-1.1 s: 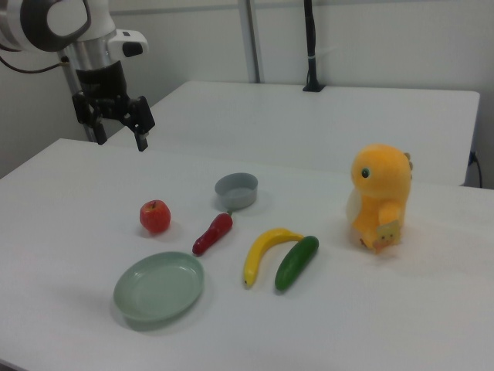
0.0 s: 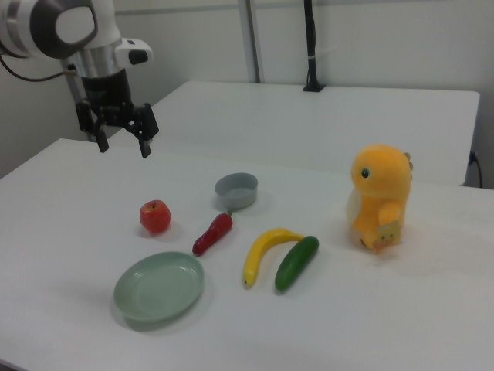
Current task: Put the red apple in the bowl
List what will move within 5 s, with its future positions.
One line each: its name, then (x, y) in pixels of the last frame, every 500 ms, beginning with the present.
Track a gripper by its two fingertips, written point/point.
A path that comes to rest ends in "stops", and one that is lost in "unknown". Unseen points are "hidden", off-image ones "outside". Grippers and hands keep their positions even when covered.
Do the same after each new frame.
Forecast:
red apple: (155, 216) (155, 216) (155, 216) (155, 216) (155, 216) (156, 215) (159, 203) (162, 191) (198, 155) (220, 160) (230, 175)
gripper: (147, 155)/(109, 151) (155, 162)/(120, 159) (160, 185)/(129, 182) (168, 202)/(137, 202) (172, 213)/(142, 214) (169, 218)/(144, 219) (168, 218)/(144, 219) (176, 193)/(152, 193) (209, 153)/(185, 152) (242, 161)/(219, 160) (244, 175)/(222, 174)

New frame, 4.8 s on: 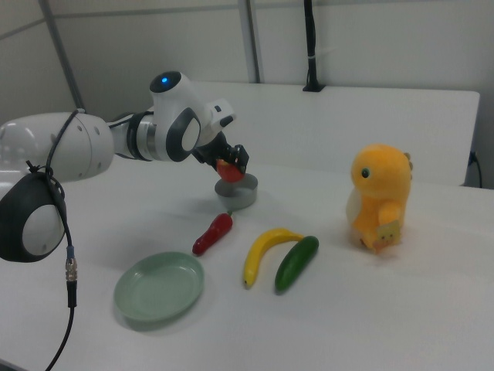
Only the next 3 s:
red apple: (230, 169) (231, 182) (232, 182) stops
gripper: (244, 171)/(221, 169) (245, 183)/(222, 181) (247, 183)/(221, 181) (247, 184)/(219, 181) (239, 148)/(209, 146) (183, 123)/(149, 117) (146, 146)/(111, 138)

